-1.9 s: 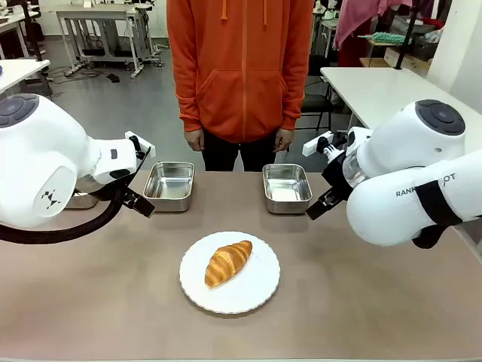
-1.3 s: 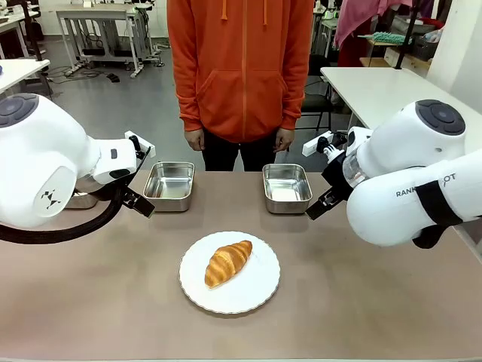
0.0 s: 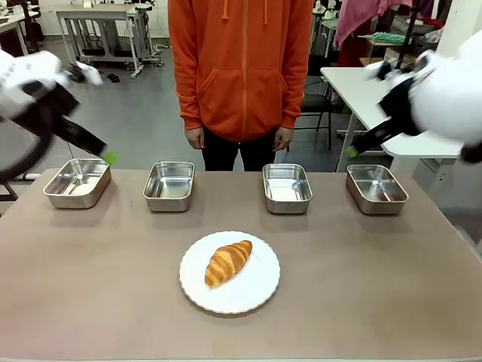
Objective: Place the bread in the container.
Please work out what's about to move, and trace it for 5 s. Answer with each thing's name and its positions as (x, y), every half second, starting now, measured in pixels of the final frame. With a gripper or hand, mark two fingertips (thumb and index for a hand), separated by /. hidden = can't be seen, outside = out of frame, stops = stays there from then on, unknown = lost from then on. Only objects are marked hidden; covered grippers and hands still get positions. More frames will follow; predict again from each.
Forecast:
robot's left gripper: (116, 163)/(97, 152) (45, 151)/(47, 141) (53, 150)/(52, 140) outside outside (14, 79)/(11, 85) (17, 86)/(14, 92) stops
robot's right gripper: (375, 142)/(349, 154) (415, 130)/(401, 137) (417, 129)/(401, 136) (452, 89)/(441, 86) (460, 79)/(450, 71) (461, 81)/(451, 72) (458, 88)/(448, 79) stops

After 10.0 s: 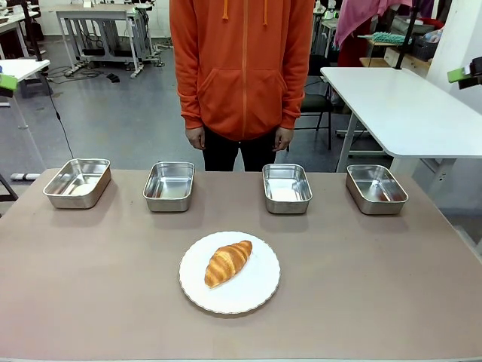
hand on the left: (204, 148)/(200, 149) (204, 148)/(200, 150) (206, 147)/(202, 149) (218, 147)/(214, 149) (217, 147)/(213, 148) (211, 146)/(208, 148) (206, 146)/(203, 147) (198, 147)/(194, 149) stops
hand on the right: (275, 147)/(276, 151) (292, 150)/(298, 155) (335, 153)/(352, 158) (347, 158)/(365, 165) stops
robot's right gripper: (460, 87)/(449, 78) (460, 87)/(449, 78) (460, 87)/(449, 78) (460, 87)/(449, 78) (460, 87)/(449, 78) (460, 87)/(449, 78) (440, 83)/(431, 78) (368, 105)/(355, 107) (314, 183)/(293, 197) (324, 166)/(303, 177) (301, 194)/(264, 194)

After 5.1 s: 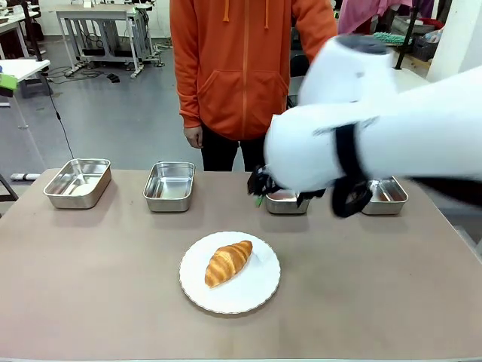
croissant: (228, 263) (228, 263) (228, 263) (228, 263) (228, 263) (228, 263) (228, 264) (229, 250) (247, 209) (313, 155) (344, 154)
robot's right gripper: (297, 204)/(259, 202) (260, 233)/(218, 223) (264, 246)/(223, 235) (245, 261)/(211, 242) (239, 269)/(208, 250) (239, 273)/(212, 257) (236, 272)/(217, 260) (235, 272)/(216, 260) (251, 218)/(231, 206) (328, 158)/(304, 153) (349, 156)/(327, 154)

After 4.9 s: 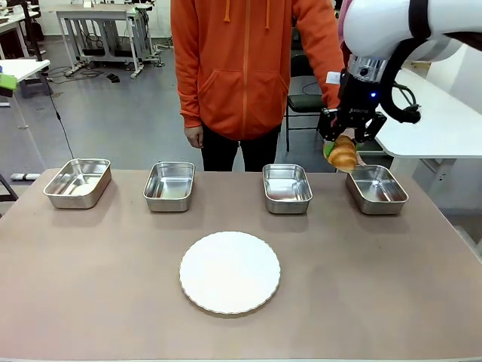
croissant: (341, 153) (356, 158) (370, 164) (382, 169) (380, 174) (378, 177) (374, 180) (369, 183) stops
hand on the right: (347, 155)/(365, 166) (347, 154)/(365, 166) (346, 154)/(364, 165) (346, 153)/(364, 165) (346, 153)/(364, 165) (346, 153)/(363, 165) (345, 153)/(361, 163) (338, 152)/(352, 160) (302, 147)/(310, 152) (279, 142)/(282, 145) (277, 145)/(280, 148)
robot's right gripper: (350, 156)/(329, 154) (350, 153)/(328, 150) (390, 151)/(371, 148) (389, 171)/(373, 172) (387, 176)/(371, 177) (384, 178)/(367, 179) (391, 174)/(366, 176) (391, 174)/(366, 177) (391, 174)/(366, 177) (396, 167)/(369, 168) (405, 181)/(374, 181)

